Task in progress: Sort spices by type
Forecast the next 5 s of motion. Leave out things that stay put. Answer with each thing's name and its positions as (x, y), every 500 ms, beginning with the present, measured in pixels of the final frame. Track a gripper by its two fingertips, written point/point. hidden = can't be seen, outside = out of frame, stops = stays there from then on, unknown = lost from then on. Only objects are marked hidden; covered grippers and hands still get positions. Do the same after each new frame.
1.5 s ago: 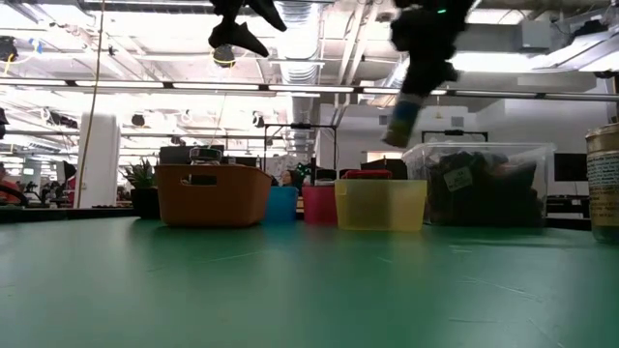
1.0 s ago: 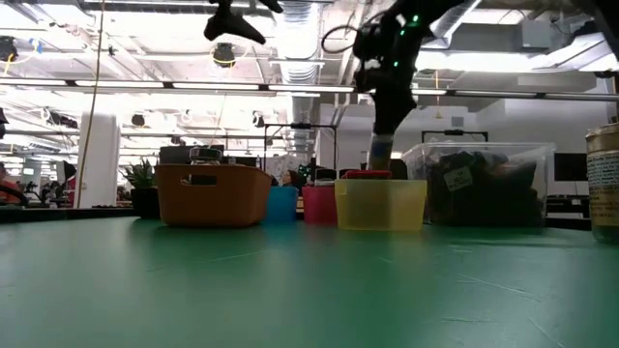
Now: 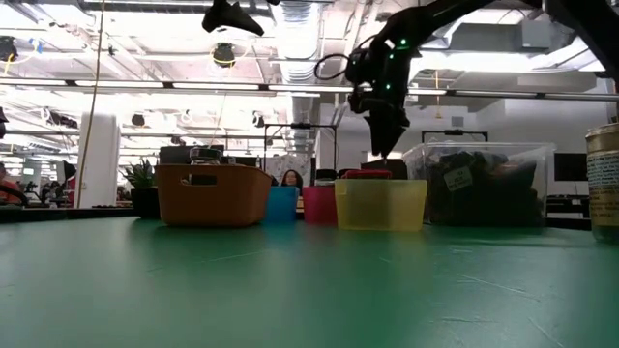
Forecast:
glass spice jar with tan label: (609, 184) (609, 184) (609, 184) (609, 184) (609, 184) (609, 184) (601, 182) (550, 153) (420, 113) (325, 121) (289, 148)
robot's left gripper: (264, 32)/(278, 6) (265, 32)/(277, 7) (267, 33)/(278, 8) (269, 31)/(277, 7) (265, 35)/(272, 11) (261, 38)/(268, 14) (261, 38)/(268, 13) (261, 39)/(268, 15) (253, 45)/(263, 21) (233, 51)/(243, 29) (203, 67)/(219, 45)
robot's right gripper: (375, 153)/(384, 155) (382, 90)/(390, 97) (434, 75)/(444, 87) (545, 81)/(545, 102) (617, 111)/(597, 123) outside outside (574, 158)/(568, 170) (417, 97)/(423, 111) (309, 110)/(322, 120) (290, 144)/(302, 150)

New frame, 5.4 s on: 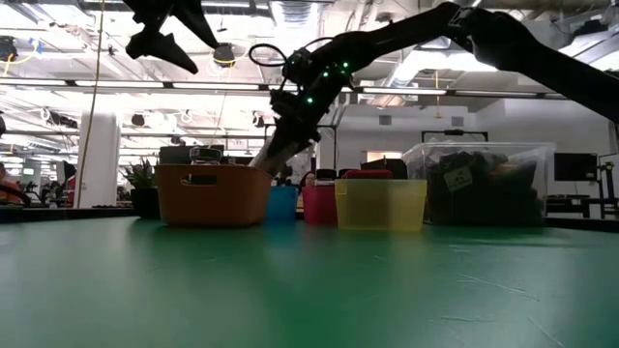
glass spice jar with tan label: (271, 160) (271, 174) (271, 188) stops
robot's left gripper: (199, 70)/(218, 49) (199, 71)/(218, 49) (199, 70)/(218, 48) (199, 68)/(217, 46) (200, 67)/(216, 43) (200, 67)/(216, 43) (201, 66)/(216, 41) stops
robot's right gripper: (270, 154)/(281, 159) (274, 177)/(285, 179) (275, 175)/(288, 178) (307, 151)/(326, 158) (355, 165)/(373, 170) (356, 164)/(369, 171) (364, 170)/(378, 178) (365, 176)/(376, 184) (352, 175)/(374, 180) (352, 185)/(377, 187) (348, 188)/(373, 189)

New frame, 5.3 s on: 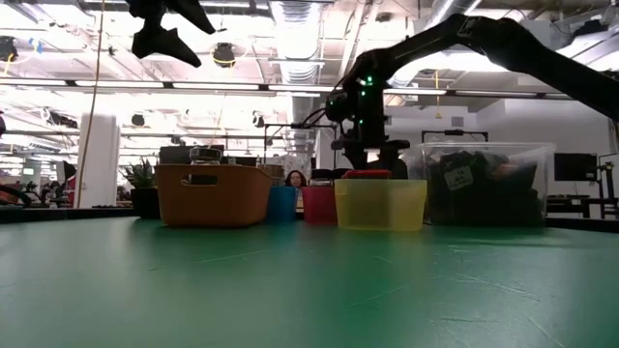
robot's left gripper: (201, 64)/(214, 36) (201, 63)/(213, 35) (201, 63)/(213, 34) (201, 63)/(213, 34) (202, 60)/(214, 30) (203, 54)/(216, 23) (203, 54)/(216, 23) (203, 54)/(216, 22) (203, 54)/(216, 22) (244, 55)/(256, 25) (289, 13)/outside
robot's right gripper: (364, 183)/(387, 181) (360, 189)/(379, 186) (362, 201)/(379, 199) (359, 203)/(374, 202) (362, 204)/(384, 203) (352, 207)/(376, 207) (362, 220)/(383, 217) (371, 217)/(382, 216) (367, 183)/(376, 183) (323, 82)/(331, 90) outside

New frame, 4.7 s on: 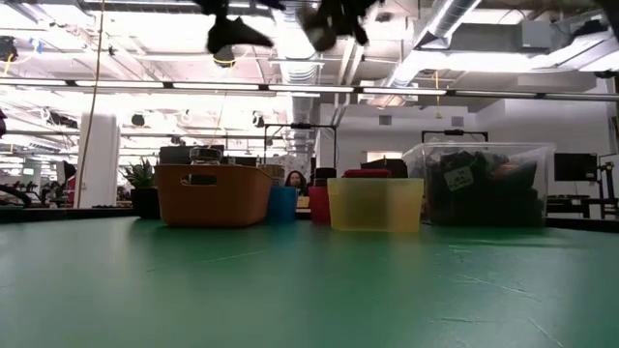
robot's left gripper: (275, 42)/(286, 10) outside outside outside outside outside outside outside outside outside (266, 1)/outside
robot's right gripper: (305, 30)/(313, 41) outside outside outside outside outside outside outside outside outside outside

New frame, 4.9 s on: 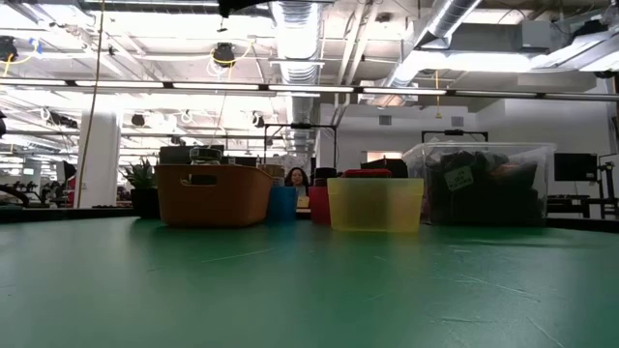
small spice bottle with blue and yellow label: hidden (349, 74) (352, 139) (359, 167) (364, 167) (361, 148) (363, 169) (364, 175) (367, 182) (366, 182) hidden
robot's left gripper: outside (240, 24)/outside (231, 43)/(244, 11) (223, 36)/(236, 1) (221, 35)/outside (220, 31)/outside (217, 24)/outside (216, 23)/outside (215, 20)/outside (204, 11)/outside (204, 10)/outside
robot's right gripper: outside (332, 60)/(347, 67) (334, 119)/(352, 119) (348, 151)/(367, 153) (354, 159)/(373, 160) (348, 129)/(366, 130) (347, 147)/(369, 146) (352, 154)/(374, 153) (357, 168)/(380, 166) (352, 167)/(375, 167) (345, 169)/(377, 167)

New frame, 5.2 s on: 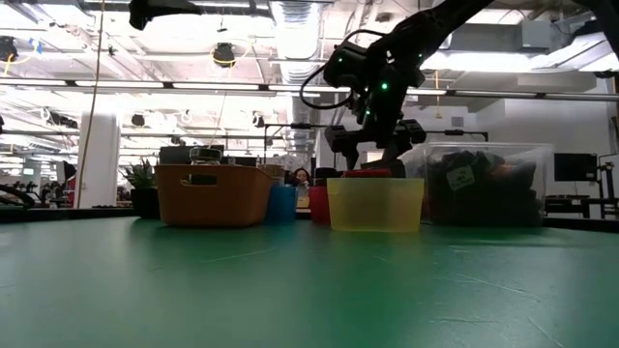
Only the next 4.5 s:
glass spice jar with tan label: hidden hidden hidden hidden hidden hidden hidden hidden (518, 97) (361, 76)
robot's left gripper: (205, 9)/outside (201, 19)/outside (191, 52)/(194, 14) (193, 51)/(194, 13) (194, 48)/(196, 9) (191, 51)/(191, 11) (190, 51)/(190, 11) (190, 51)/(190, 11) (190, 47)/(193, 7) (188, 57)/(194, 19)
robot's right gripper: (350, 170)/(383, 166) (368, 126)/(397, 123) (420, 56)/(428, 80) (586, 6)/(546, 57) outside outside outside outside (594, 87)/(547, 120) (353, 57)/(349, 79)

